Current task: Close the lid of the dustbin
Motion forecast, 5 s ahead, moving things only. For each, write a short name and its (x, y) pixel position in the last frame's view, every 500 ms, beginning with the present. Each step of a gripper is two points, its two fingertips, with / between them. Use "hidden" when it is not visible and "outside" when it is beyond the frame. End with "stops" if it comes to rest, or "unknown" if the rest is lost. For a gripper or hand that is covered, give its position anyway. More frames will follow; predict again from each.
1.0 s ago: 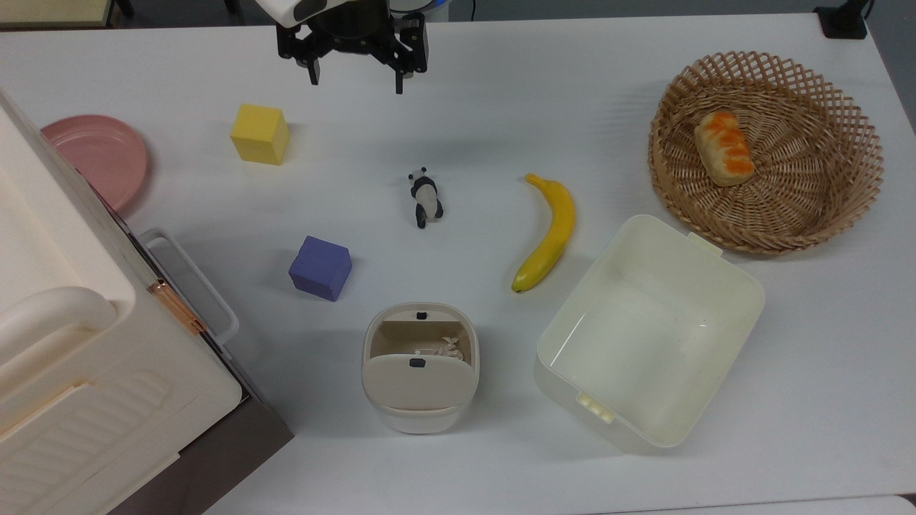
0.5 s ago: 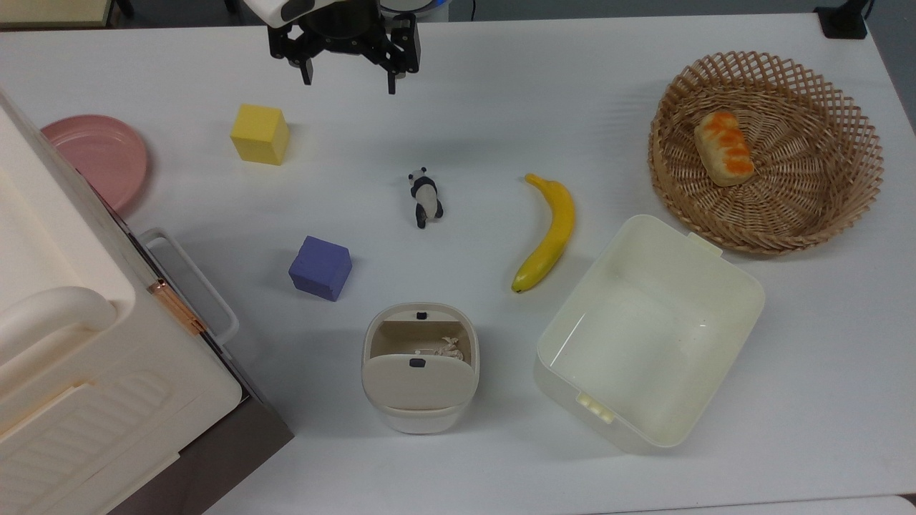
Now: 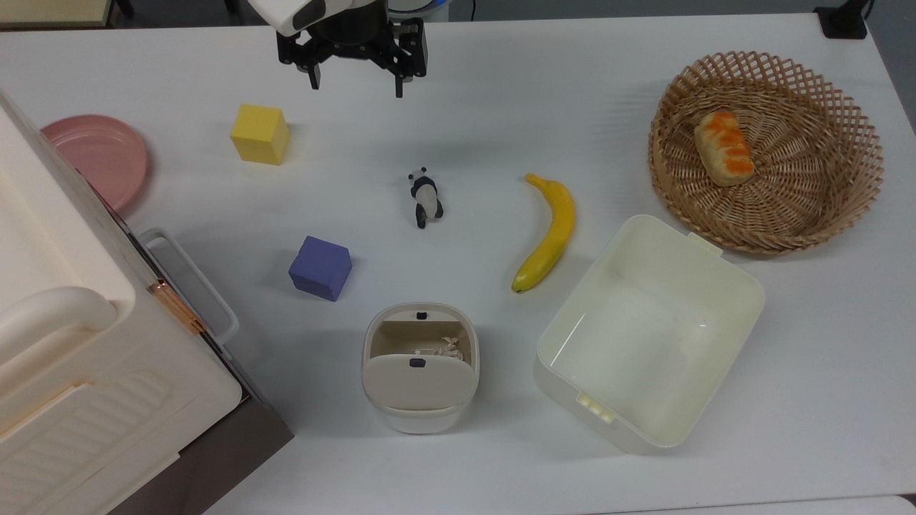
white dustbin lid: (418, 382) (418, 382) (418, 382) (418, 382) (418, 382) (418, 382) (418, 382) (418, 382) (418, 381) (418, 373) (420, 359)
gripper: (323, 86)/(399, 93) (323, 86)/(399, 93) (322, 92)/(397, 99) (323, 100)/(398, 107) (345, 109)/(419, 114) (364, 175)/(408, 176) (396, 264)/(407, 265) (382, 350)/(394, 351) (421, 391)/(432, 392) (421, 377)/(431, 378) (413, 349)/(420, 350)

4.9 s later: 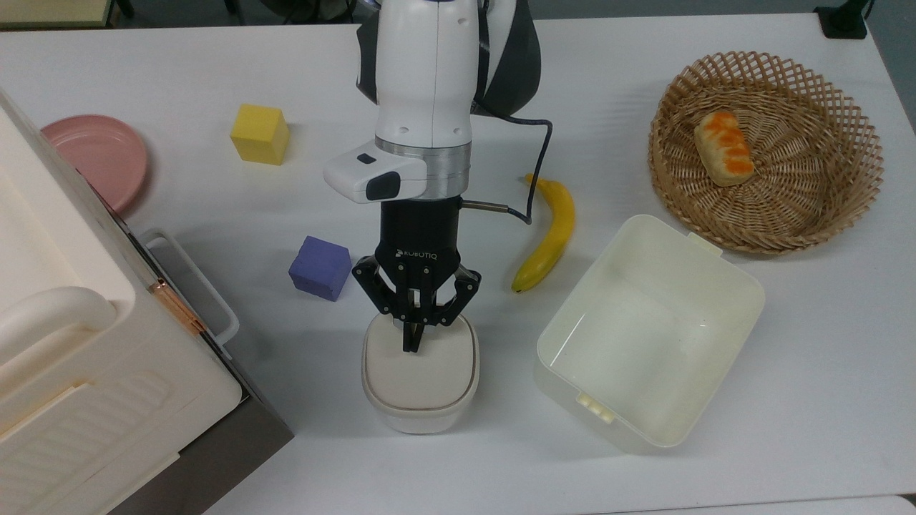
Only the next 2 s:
gripper: (413, 351)/(420, 352) (421, 343)/(428, 344) (424, 339)/(430, 340) (395, 200)/(414, 203) (354, 86)/(420, 92)

